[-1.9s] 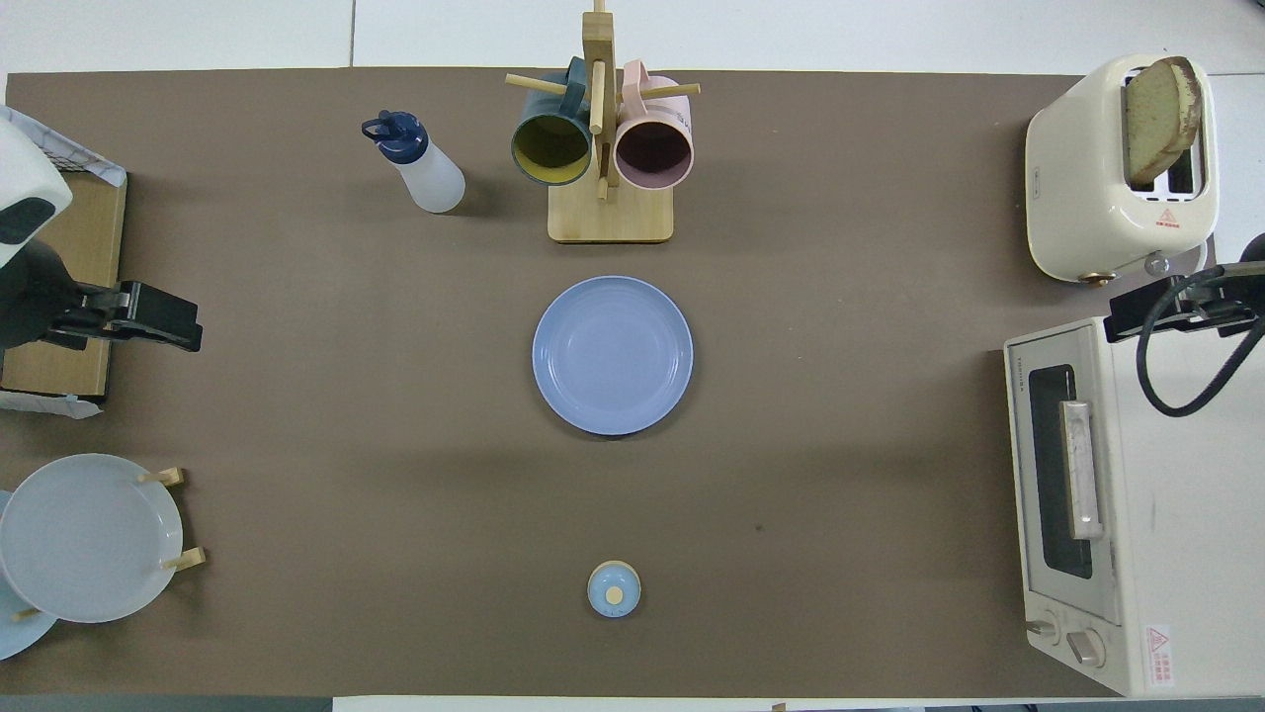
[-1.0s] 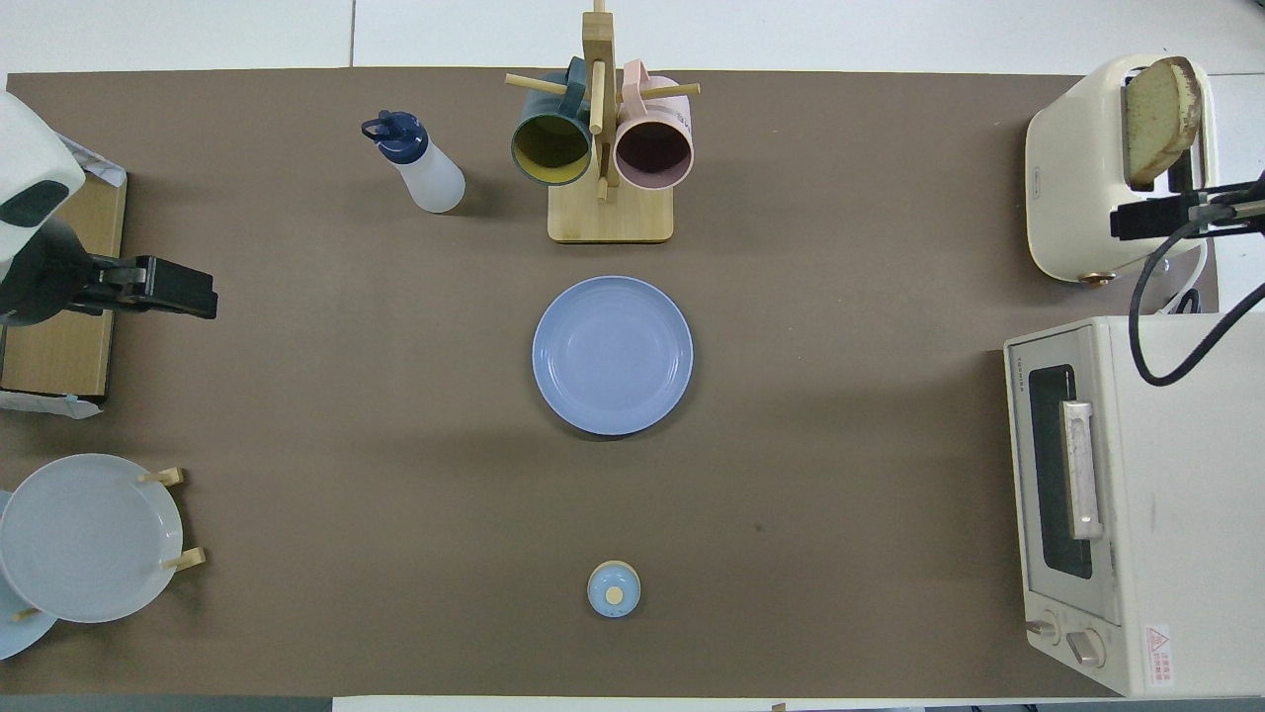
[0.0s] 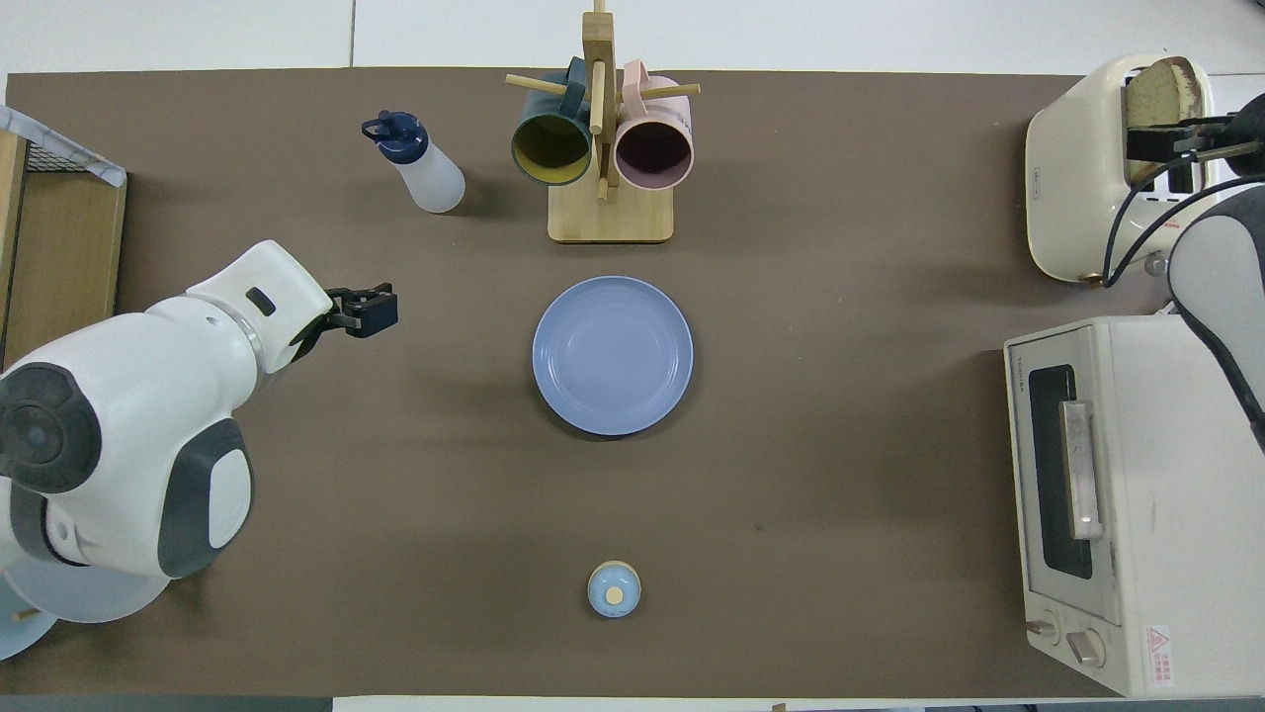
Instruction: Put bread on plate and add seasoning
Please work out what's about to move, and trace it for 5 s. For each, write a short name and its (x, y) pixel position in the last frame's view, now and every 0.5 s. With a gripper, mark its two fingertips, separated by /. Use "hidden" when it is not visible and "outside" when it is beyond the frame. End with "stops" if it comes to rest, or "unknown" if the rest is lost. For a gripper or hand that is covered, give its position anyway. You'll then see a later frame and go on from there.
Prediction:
slice of bread: (1160, 123) (1160, 122) (1160, 113) (1032, 176) (845, 263) (698, 318) (614, 346) (599, 349) (608, 345) (619, 347) (631, 348)
robot's left gripper: (383, 287)/(300, 278) (426, 260)/(353, 255) (455, 240)/(385, 236) (446, 207)/(377, 207) (465, 196)/(397, 198) (455, 173)/(388, 182) (452, 162)/(385, 171) (456, 163)/(389, 171) (457, 162)/(397, 168) (444, 159)/(406, 163) (425, 151)/(388, 156)
robot's right gripper: (1226, 120)/(1133, 134) (1188, 111)/(1160, 117) (1212, 86)/(1203, 88) (1068, 146)/(1060, 150) (858, 238)/(850, 240) (712, 298)/(705, 299) (625, 331)/(618, 331) (605, 332)/(599, 332) (617, 337)/(611, 337) (634, 348)/(626, 348) (680, 353)/(618, 354)

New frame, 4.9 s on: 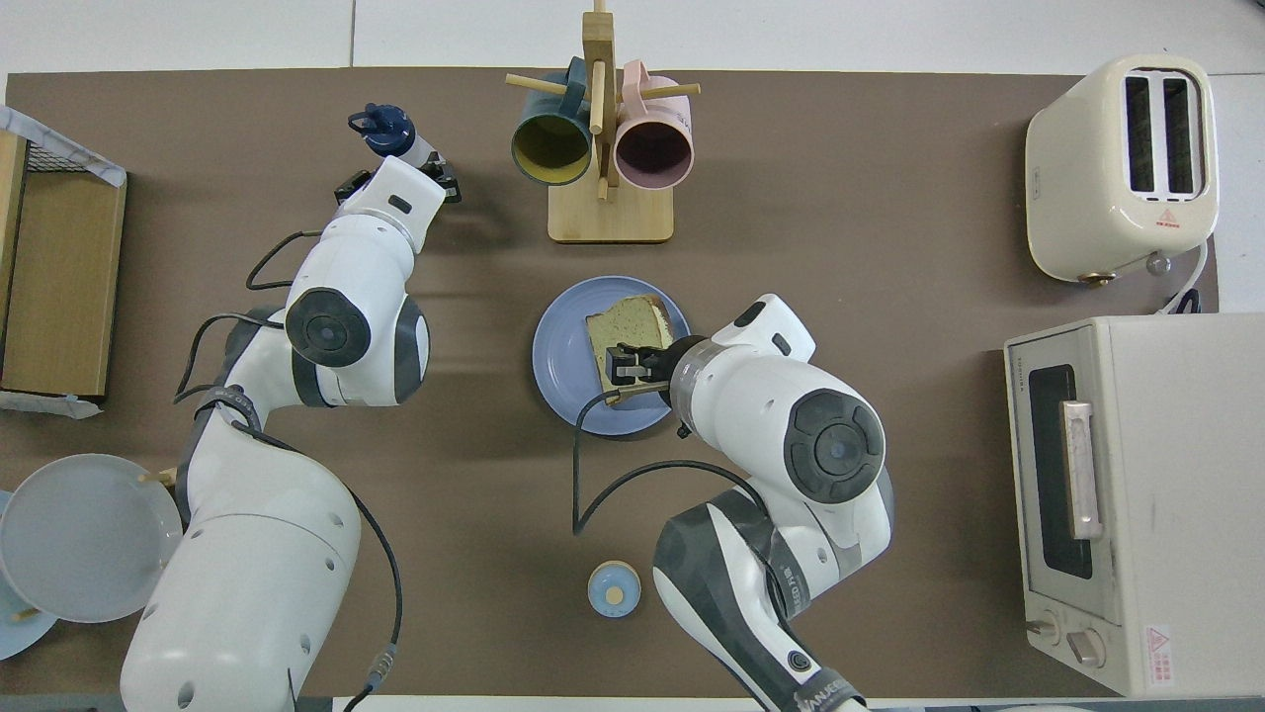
seasoning bottle with blue cap: (409, 158) (380, 138) (363, 141) (362, 192) (394, 295) (453, 382) (468, 426) (467, 435) (470, 437) stops
robot's left gripper: (430, 154)/(393, 158) (406, 131)/(372, 132) (379, 140)/(343, 135) (373, 214)/(340, 193) (403, 332)/(380, 299) (461, 433)/(446, 392) (454, 459)/(441, 417) (459, 464)/(445, 422) stops
robot's right gripper: (673, 351)/(620, 352) (712, 350)/(632, 352) (760, 326)/(666, 320) (728, 363)/(635, 333) (645, 399)/(564, 335) (641, 403)/(562, 339) (578, 428)/(516, 386) (555, 423)/(500, 385) (534, 416)/(508, 398) (564, 441)/(511, 411) (547, 429)/(522, 415)

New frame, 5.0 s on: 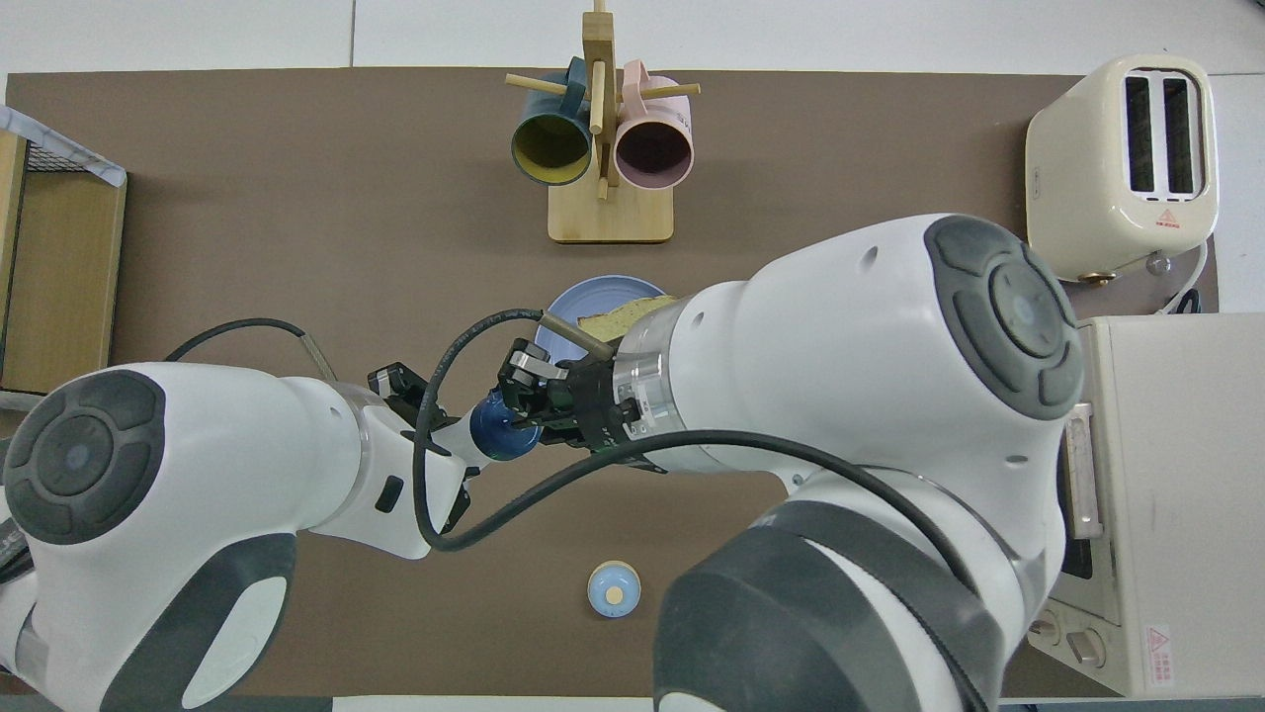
seasoning bottle with blue cap: (476, 439) (479, 433) (488, 409) (486, 417) (473, 414) (465, 379) (468, 342) (467, 334) (463, 333) (461, 335) (497, 347)
robot's left gripper: (466, 466)/(452, 424) (466, 464)/(452, 422) (471, 445)/(455, 402) (471, 453)/(456, 410) (458, 452)/(443, 410) (421, 406)/(409, 363) (430, 358)/(425, 317) (433, 358)/(434, 319) (438, 347)/(444, 309) (424, 346)/(435, 307) (470, 349)/(485, 313)
robot's right gripper: (546, 428)/(522, 415) (544, 417)/(533, 410) (568, 362)/(565, 359) (590, 316)/(585, 307) (751, 354)/(669, 325) (1092, 330)/(987, 320) (1121, 331)/(1013, 328) (1120, 337)/(1012, 335) (1146, 315)/(1040, 308) (1191, 316)/(1086, 309) (1188, 315)/(1081, 310)

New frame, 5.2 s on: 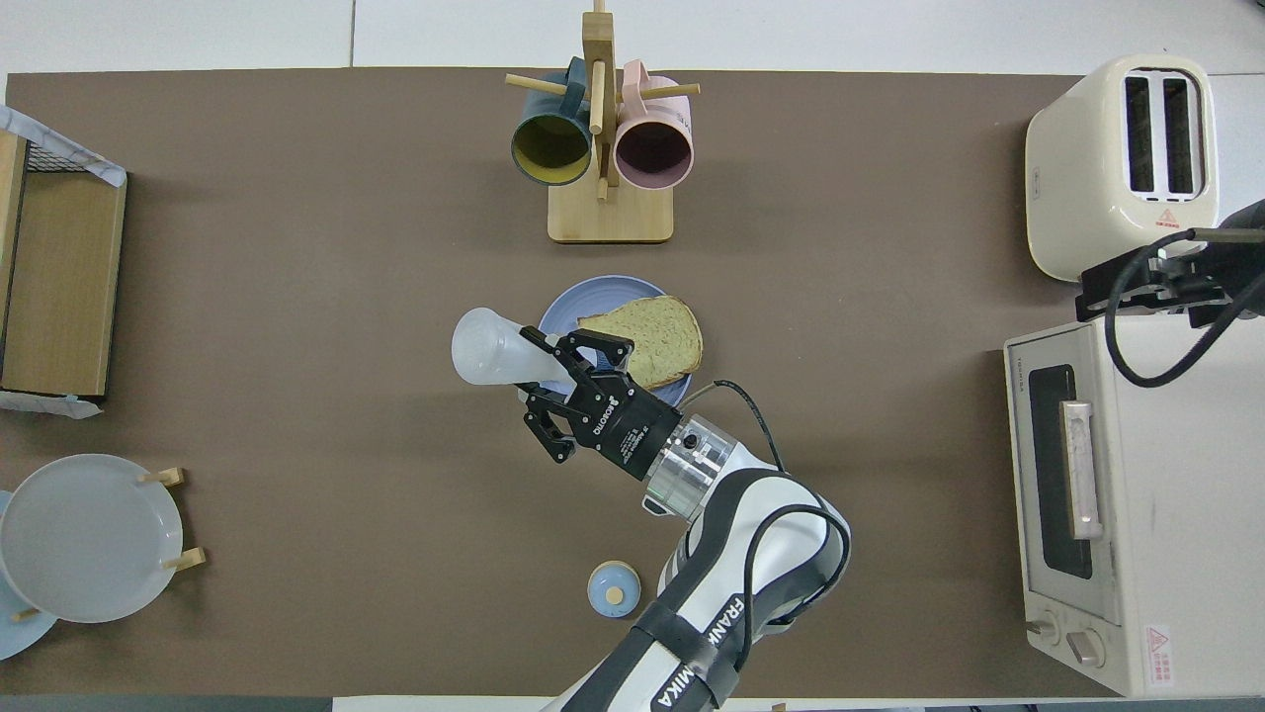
seasoning bottle with blue cap: (522, 354) (486, 303) (500, 310) (506, 311) (514, 315) (500, 309) (436, 268) (380, 219) (383, 198) (392, 189) (395, 184)
robot's left gripper: (503, 364)/(520, 329) (461, 310)/(477, 276) (500, 331)/(519, 299) (466, 308)/(483, 276) (519, 348)/(539, 317) (473, 320)/(487, 284) (403, 286)/(399, 245) (363, 238)/(335, 202) (397, 218)/(359, 199) (416, 208)/(379, 200) (419, 202)/(384, 196)

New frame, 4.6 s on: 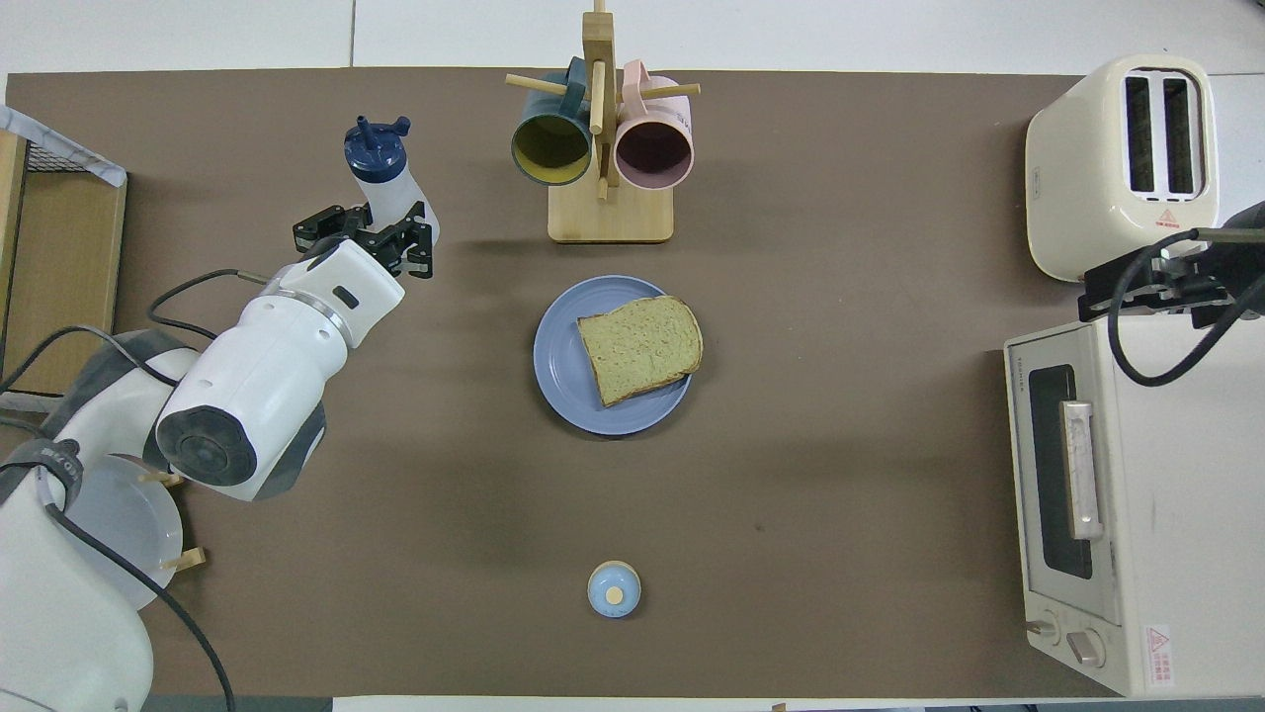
seasoning bottle with blue cap: (393, 188) (395, 182) (402, 156) (407, 145) (409, 148) (407, 149) (401, 156) (396, 168) stops
robot's left gripper: (415, 204)/(379, 196) (419, 197)/(385, 190) (426, 152)/(393, 147) (426, 157)/(393, 151) (428, 160)/(396, 153) (424, 160)/(396, 155) (418, 162)/(390, 157) (429, 193)/(374, 183) (425, 198)/(365, 188) (419, 220)/(350, 211) (479, 263)/(409, 252)

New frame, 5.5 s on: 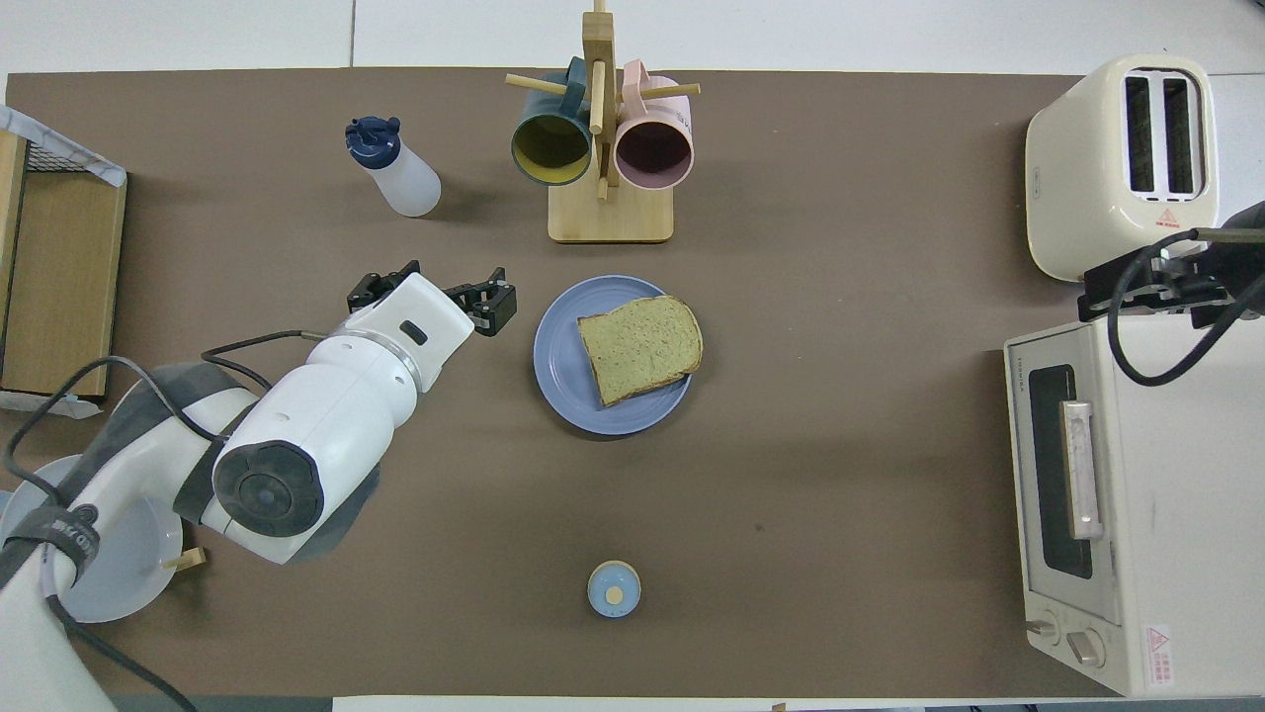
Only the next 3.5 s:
robot's left gripper: (494, 270)/(415, 265) (452, 246)/(360, 253) (334, 240)/(230, 238) (184, 317)/(78, 296) (164, 339)/(58, 317) (141, 336)/(30, 318) (114, 326)/(2, 316) (143, 330)/(38, 323)

